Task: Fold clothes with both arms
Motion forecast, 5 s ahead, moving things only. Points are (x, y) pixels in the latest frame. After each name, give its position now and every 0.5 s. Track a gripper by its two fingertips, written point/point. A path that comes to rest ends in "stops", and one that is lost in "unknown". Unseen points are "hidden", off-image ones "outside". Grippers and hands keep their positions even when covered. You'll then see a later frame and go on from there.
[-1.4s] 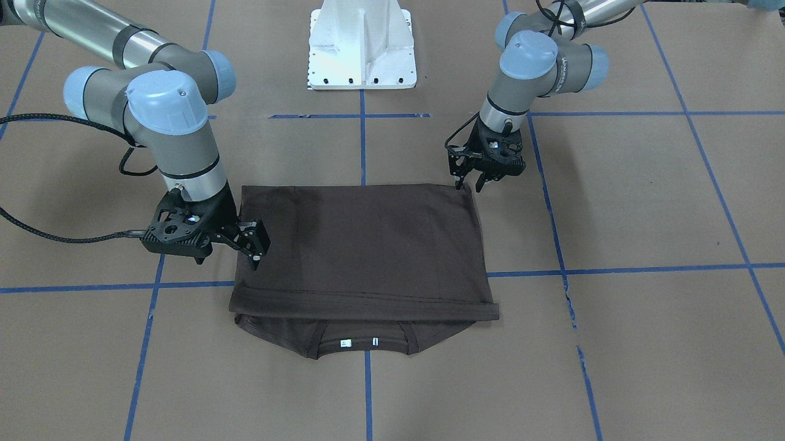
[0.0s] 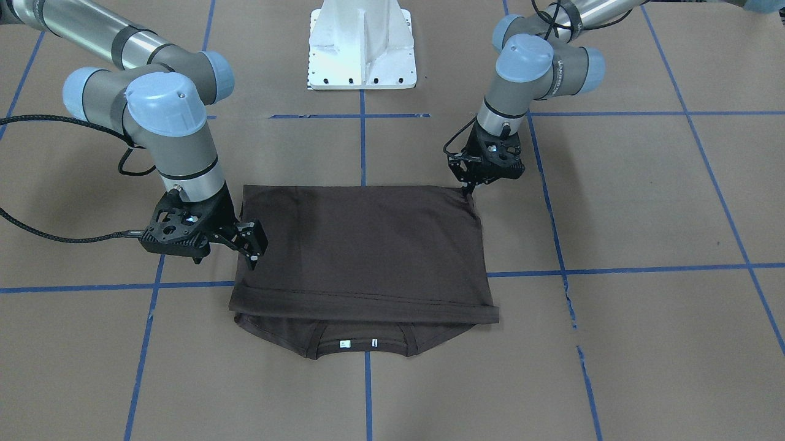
dark brown T-shirt: (363, 265) (395, 285) (428, 306) (451, 321) stops
robot's left gripper: (477, 204)/(476, 204) (542, 269)/(541, 269) (576, 358)/(574, 358) (614, 375)/(590, 372) (627, 333)/(576, 320) (629, 327)/(579, 315) stops
robot's right gripper: (253, 266)/(204, 261) (255, 265)/(206, 260) (264, 254)/(215, 250) (296, 239)/(248, 238) (353, 271)/(315, 267) (365, 288)/(338, 285) (356, 295)/(332, 292) (352, 297)/(330, 294) (352, 297)/(330, 295) (351, 298)/(331, 296) (344, 298)/(340, 298)

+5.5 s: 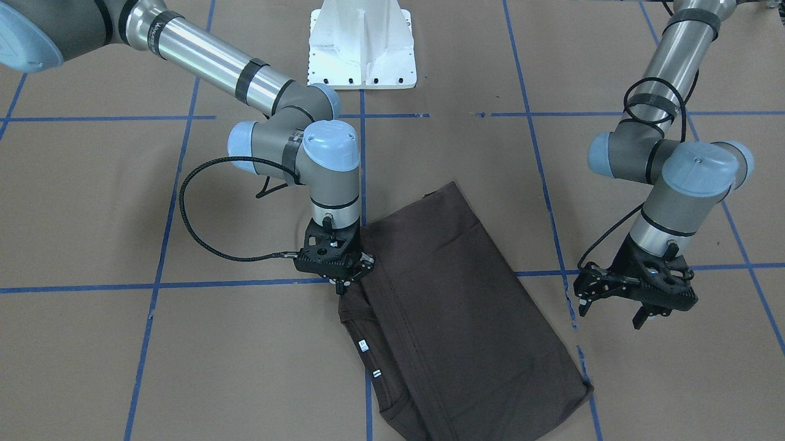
dark brown T-shirt: (451, 321) (379, 294) (357, 280) (342, 268) (329, 257) stops
robot's right gripper: (342, 292)/(342, 292) (288, 235)/(288, 234) (258, 184)/(256, 184) (278, 163)/(252, 164) (312, 137)/(271, 140) (306, 146)/(284, 149) (303, 147)/(291, 149) (308, 147)/(295, 149) (311, 148)/(299, 151) (310, 148)/(298, 150) (305, 150)/(303, 150)

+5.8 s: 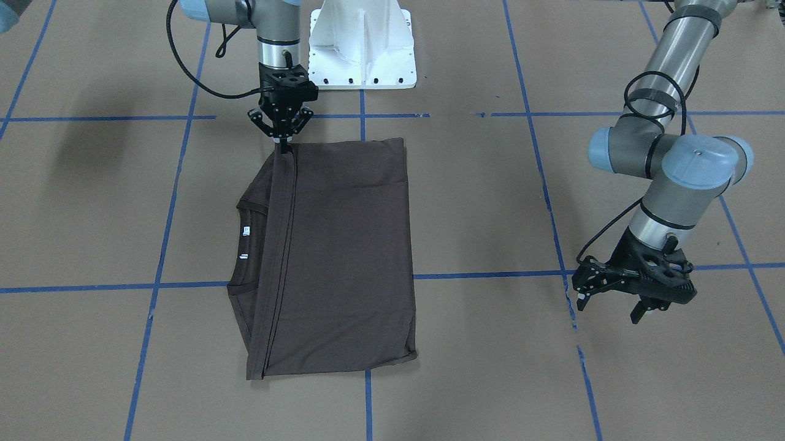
robot's left gripper: (630, 319)/(581, 307) (630, 319)/(581, 307) (630, 319)/(581, 307) (626, 317)/(577, 305) (595, 301)/(549, 288) (515, 245)/(474, 233) (452, 170)/(419, 163) (419, 151)/(402, 149) (414, 147)/(398, 145) (411, 145)/(394, 143) (406, 145)/(393, 144)
robot's right gripper: (284, 153)/(284, 153) (265, 151)/(265, 151) (259, 142)/(259, 142) (275, 127)/(256, 128) (285, 104)/(241, 109) (301, 94)/(259, 103) (301, 89)/(266, 96) (299, 91)/(264, 98) stops

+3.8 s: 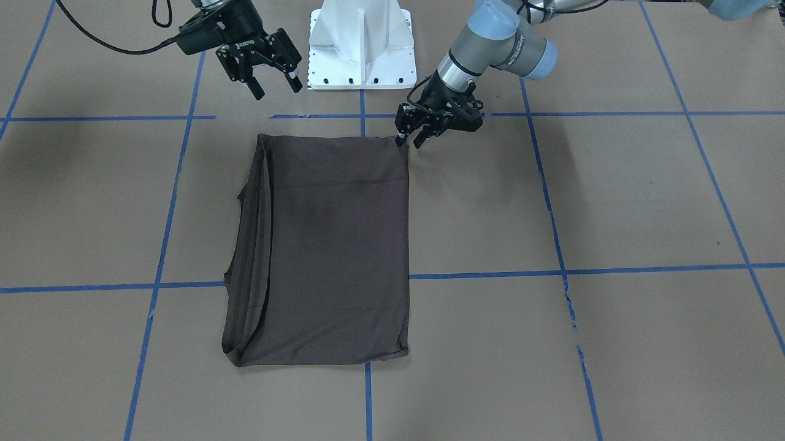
robot's left gripper: (415, 147)/(398, 145) (413, 146)/(396, 145) (408, 144)/(393, 143) (401, 147)/(396, 147) (393, 143)/(392, 143) stops
robot's right gripper: (298, 92)/(264, 99) (298, 93)/(263, 99) (297, 95)/(262, 101) (297, 96)/(262, 103) (298, 119)/(266, 119) (300, 139)/(269, 130) (294, 150)/(264, 138) (293, 153)/(263, 141) (293, 155)/(263, 141) (293, 157)/(268, 145) (290, 157)/(276, 150)

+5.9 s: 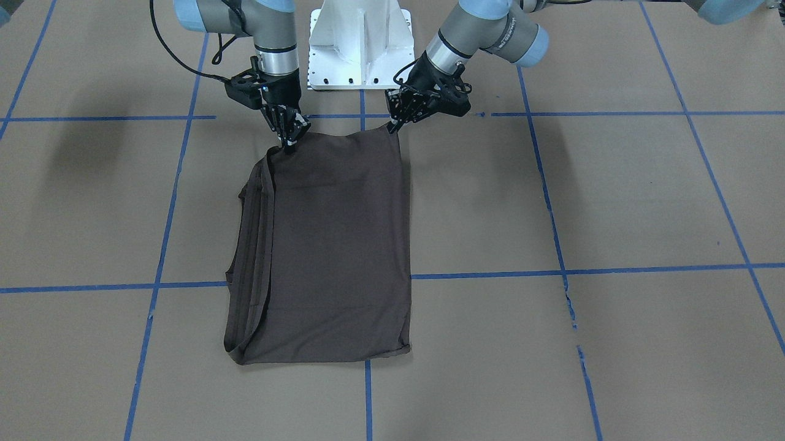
dark brown T-shirt: (325, 249) (346, 204) (362, 175) (370, 175) (372, 195) (374, 205) stops
robot's left gripper: (391, 133)/(390, 133) (404, 88)/(403, 88) (419, 38)/(418, 38) (428, 99)/(427, 99) (441, 151)/(440, 151) (444, 167)/(443, 167) (449, 176)/(441, 176) (483, 188)/(446, 189) (489, 188)/(445, 187) (468, 174)/(429, 173) (441, 174)/(428, 174)
robot's right gripper: (290, 154)/(289, 153) (301, 114)/(300, 114) (302, 82)/(301, 82) (317, 129)/(315, 128) (324, 176)/(322, 175) (329, 201)/(328, 200) (338, 217)/(321, 210) (353, 211)/(314, 200) (359, 199)/(318, 191) stops

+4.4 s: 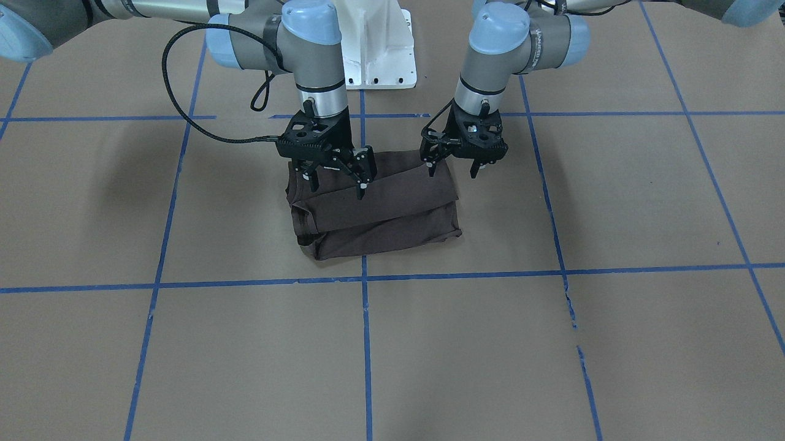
dark brown T-shirt: (374, 205) (374, 205) (374, 205) (374, 205) (374, 205) (374, 205) (379, 206) (385, 208) stops
robot's left gripper: (473, 176)/(432, 175) (445, 173)/(426, 173) (439, 174)/(430, 174) (447, 172)/(430, 172) (448, 170)/(432, 170) (441, 166)/(430, 166) (435, 161)/(434, 161) (464, 189)/(463, 189) (478, 227)/(474, 227) (523, 236)/(487, 233) (542, 228)/(495, 223)

